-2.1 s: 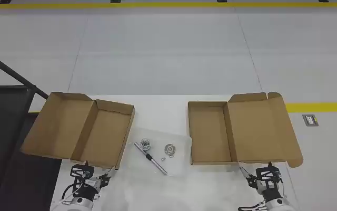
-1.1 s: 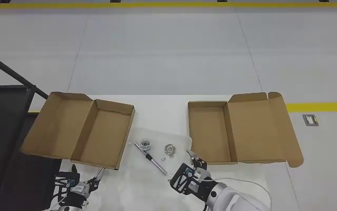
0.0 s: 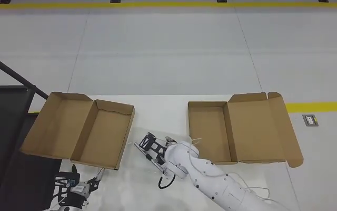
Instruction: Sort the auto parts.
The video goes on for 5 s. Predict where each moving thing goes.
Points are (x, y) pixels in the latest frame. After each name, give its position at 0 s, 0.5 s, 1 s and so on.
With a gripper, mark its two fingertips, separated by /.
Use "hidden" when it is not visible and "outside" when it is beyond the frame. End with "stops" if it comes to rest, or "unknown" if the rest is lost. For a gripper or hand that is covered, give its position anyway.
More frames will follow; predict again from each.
silver flange ring: hidden hidden hidden hidden (184, 127) hidden hidden (210, 128) stops
robot's right gripper: (153, 163)/(171, 138) (160, 155)/(172, 140) (166, 152)/(172, 143) (164, 147)/(166, 144) (182, 127)/(185, 124) (207, 122)/(210, 121) (200, 128)/(219, 121) (183, 150)/(208, 131) (159, 163)/(169, 144) (161, 163)/(165, 149) (161, 162)/(165, 151)

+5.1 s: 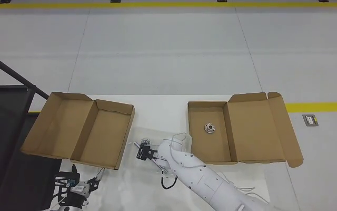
robot's right gripper: (161, 162)/(165, 151) (161, 155)/(161, 154) (157, 137)/(157, 137) (198, 130)/(199, 130) (212, 140)/(213, 139) (209, 143)/(215, 139) (185, 149)/(191, 142) (171, 164)/(175, 154) (174, 164)/(177, 155) (175, 163)/(177, 154) (174, 156)/(174, 154)

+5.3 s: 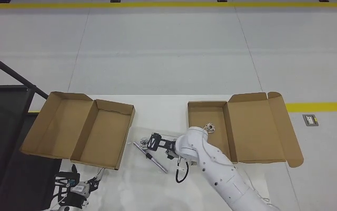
robot's left gripper: (71, 166)/(106, 169) (71, 166)/(106, 169) (71, 166)/(106, 169) (71, 166)/(106, 169) (71, 166)/(106, 169) (74, 146)/(109, 160) (111, 133)/(131, 161) (112, 133)/(131, 162) (130, 131)/(140, 166) (142, 133)/(151, 165) (138, 134)/(149, 163)
robot's right gripper: (166, 151)/(167, 149) (178, 134)/(178, 132) (199, 131)/(200, 130) (208, 141)/(210, 140) (205, 141)/(214, 137) (193, 141)/(205, 130) (196, 179)/(218, 144) (199, 180)/(220, 144) stops

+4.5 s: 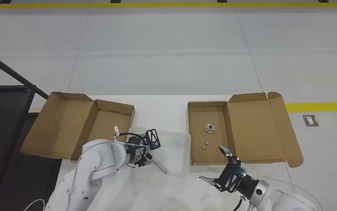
round metal hub: (145, 143) (145, 143) (145, 143) (145, 143) (146, 144) (136, 144) (120, 142) (103, 141) (106, 140) stops
robot's left gripper: (142, 133)/(151, 165) (138, 134)/(149, 163) (140, 131)/(151, 158) (143, 135)/(151, 153) (146, 135)/(151, 147) (139, 136)/(147, 150) (103, 133)/(114, 145) (89, 137)/(102, 143) (100, 133)/(110, 140) (97, 131)/(114, 142) (85, 121)/(110, 140)

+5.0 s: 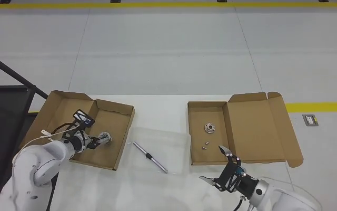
metal rod with black band: (150, 157) (150, 157) (150, 157) (150, 157) (150, 157) (150, 157) (150, 157) (150, 157) (151, 155) (154, 151) (155, 144)
robot's left gripper: (85, 121)/(110, 140) (92, 115)/(116, 145) (119, 117)/(130, 152) (150, 126)/(144, 159) (149, 130)/(142, 161) (156, 138)/(142, 164) (155, 146)/(144, 165) (154, 149)/(147, 162) (151, 154)/(150, 156) (154, 149)/(154, 150) (157, 145)/(157, 146)

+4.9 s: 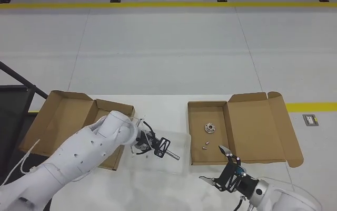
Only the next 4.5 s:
metal rod with black band: (157, 146) (147, 138) (107, 136) (106, 138) (103, 137) (99, 135) (96, 132) (99, 133) stops
robot's left gripper: (158, 145)/(158, 146) (147, 135)/(147, 137) (106, 136)/(106, 137) (100, 142)/(101, 144) (93, 134)/(94, 135) (96, 135)/(97, 135) (95, 129)/(96, 130) (92, 127)/(101, 130) (92, 117)/(102, 123) (81, 111)/(102, 130)

